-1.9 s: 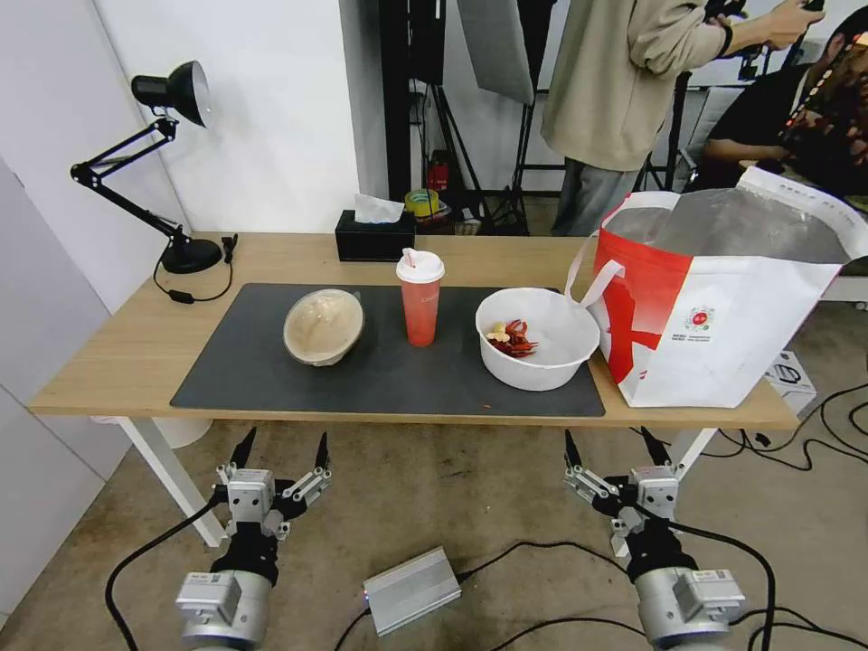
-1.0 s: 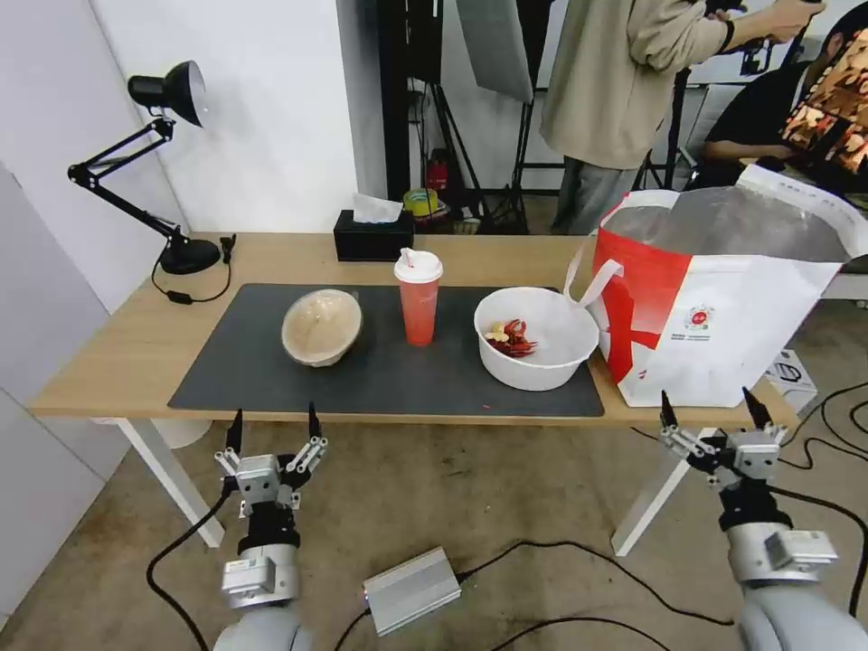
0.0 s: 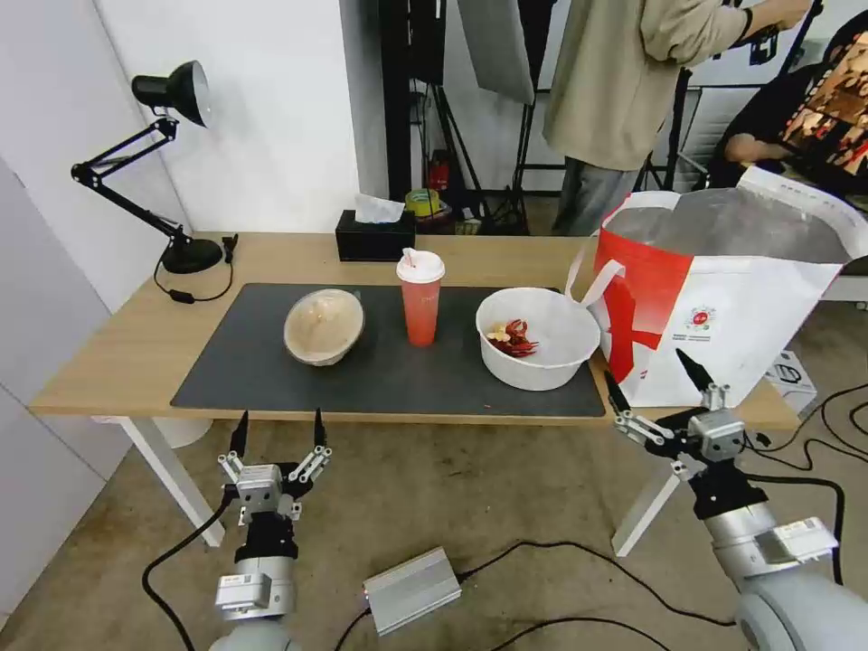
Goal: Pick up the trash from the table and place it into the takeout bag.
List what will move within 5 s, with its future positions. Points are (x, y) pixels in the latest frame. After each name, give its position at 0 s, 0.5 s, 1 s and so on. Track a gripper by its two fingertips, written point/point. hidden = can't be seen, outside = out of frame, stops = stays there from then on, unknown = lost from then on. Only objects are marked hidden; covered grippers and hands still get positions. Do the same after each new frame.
robot's left gripper: (245, 417)/(320, 412) (252, 420)/(325, 416) (263, 424)/(335, 422) (271, 428)/(341, 427) (275, 428)/(344, 428) (271, 428)/(340, 427) (268, 429)/(337, 427) stops
robot's right gripper: (678, 353)/(608, 374) (641, 313)/(579, 345) (618, 289)/(565, 327) (579, 290)/(539, 330) (552, 303)/(521, 344) (531, 320)/(506, 362) (525, 329)/(501, 367) (521, 333)/(496, 369) (524, 339)/(499, 372) stops

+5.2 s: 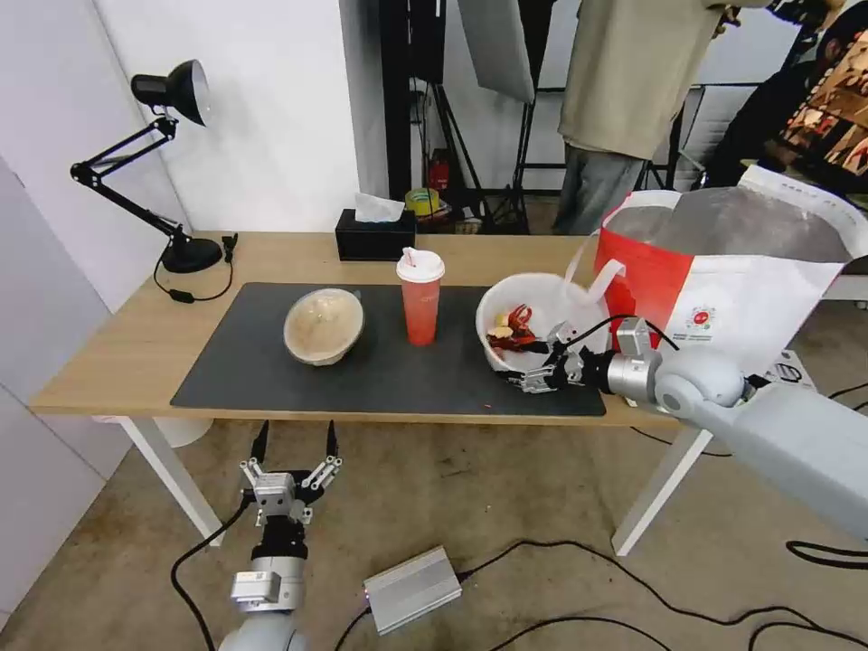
white plastic bowl with food scraps: (537, 330) (536, 323) (534, 316) (537, 323) (538, 322) (538, 322) (538, 321) (532, 311) (531, 283) (554, 233) (609, 187)
robot's right gripper: (522, 347)/(499, 374) (510, 359)/(502, 368) (506, 363)/(506, 363) (505, 357)/(505, 357) (507, 349)/(506, 349) (504, 341)/(504, 341) (504, 337)/(504, 337) (499, 333)/(498, 333) (494, 311)/(494, 311) (520, 251)/(520, 251) (578, 209)/(578, 210)

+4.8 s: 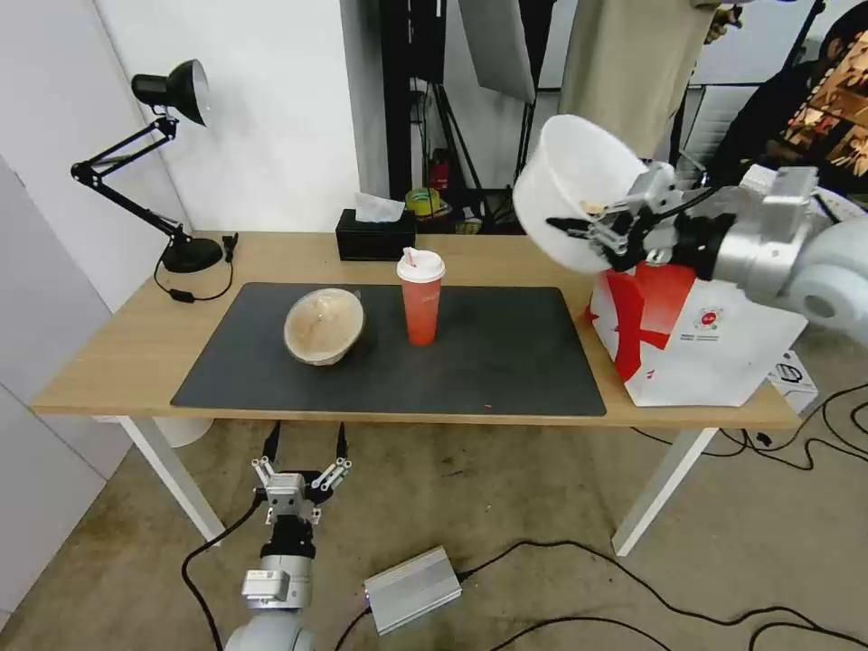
white plastic bowl with food scraps: (585, 194) (645, 176) (705, 157) (739, 135) (752, 144) (761, 160) (769, 177) (761, 180) (749, 183) (698, 229) hidden
robot's left gripper: (277, 426)/(343, 426) (270, 414)/(338, 420) (269, 412)/(338, 419) (268, 410)/(337, 417) (272, 410)/(341, 417) (276, 412)/(345, 419) (283, 414)/(351, 422) (284, 417)/(352, 425) stops
robot's right gripper: (552, 220)/(552, 220) (626, 196)/(626, 196) (661, 181)/(661, 182) (694, 158)/(693, 158) (716, 160)/(716, 160) (718, 179)/(717, 180) (716, 198)/(715, 198) (706, 195)/(706, 195) (694, 199)/(693, 199) (693, 204)/(682, 214) (710, 196)/(671, 229)

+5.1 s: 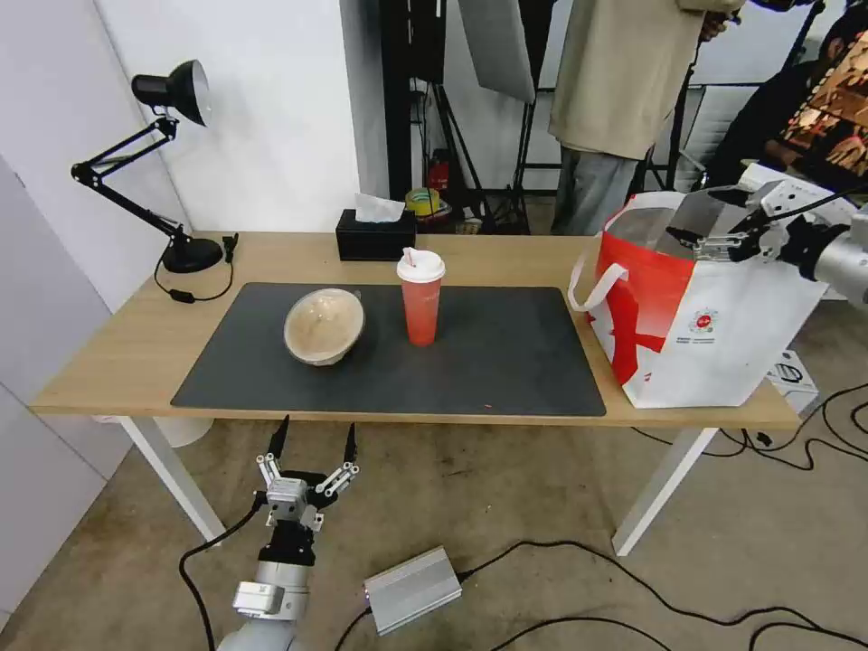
robot's left gripper: (286, 421)/(354, 427) (284, 419)/(352, 426) (280, 418)/(349, 425) (272, 412)/(340, 418) (245, 409)/(318, 413) (241, 408)/(315, 411) (238, 406)/(311, 409) (235, 406)/(309, 408) (232, 407)/(307, 409) stops
robot's right gripper: (715, 193)/(670, 231) (728, 179)/(674, 225) (722, 162)/(660, 213) (744, 155)/(668, 205) (723, 169)/(643, 215) (690, 223)/(614, 262) (665, 270)/(591, 306) (648, 329)/(577, 360) (636, 371)/(567, 398) (636, 376)/(568, 403) (631, 380)/(563, 407)

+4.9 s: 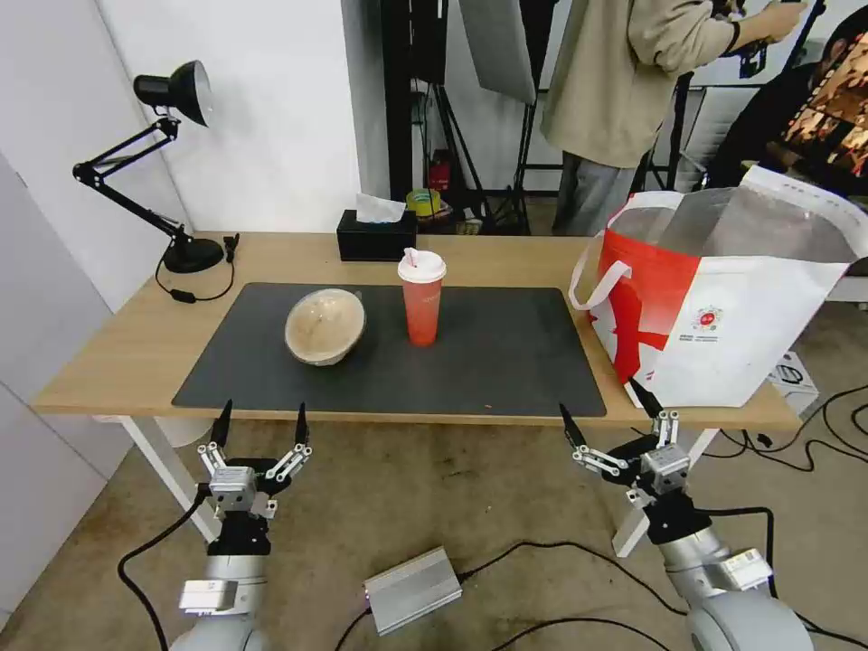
robot's left gripper: (229, 406)/(304, 408) (227, 408)/(302, 410) (226, 411)/(302, 412) (244, 411)/(317, 414) (245, 416)/(316, 418) (243, 417)/(315, 418) (241, 418)/(313, 418) (240, 419)/(312, 419) stops
robot's right gripper: (631, 381)/(563, 407) (627, 373)/(560, 401) (602, 325)/(536, 357) (587, 300)/(529, 331) (567, 301)/(517, 325) (544, 300)/(497, 320) (515, 306)/(470, 327) (490, 304)/(446, 328) (479, 303)/(437, 327) (467, 303)/(425, 327) (455, 301)/(413, 324)

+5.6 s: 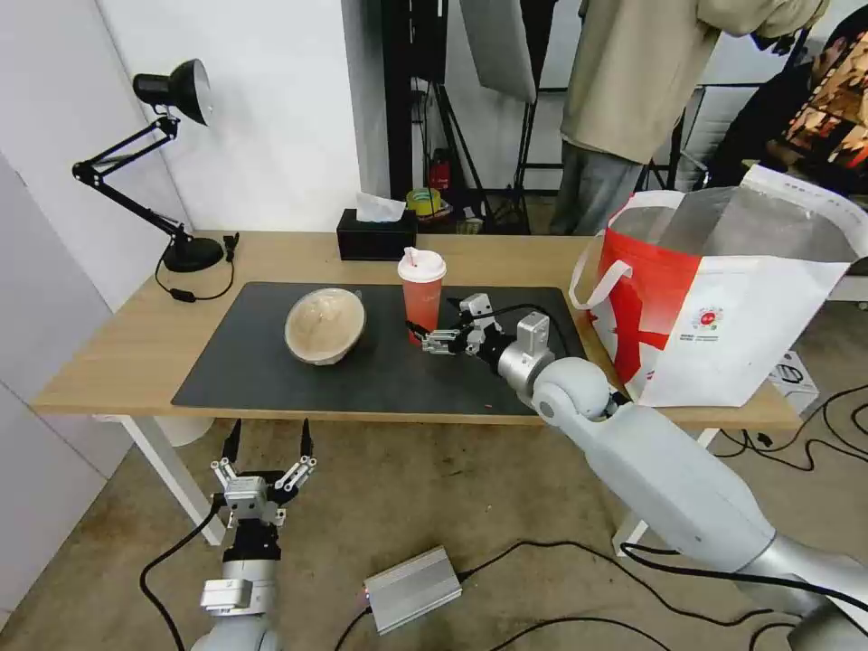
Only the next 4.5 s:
robot's right gripper: (450, 301)/(408, 323) (446, 299)/(405, 322) (447, 300)/(407, 322) (441, 303)/(412, 319) (431, 310)/(424, 314) (426, 312)/(426, 312) (427, 314)/(427, 315) (429, 322)/(429, 322) (440, 320)/(426, 329) (453, 314)/(418, 335)

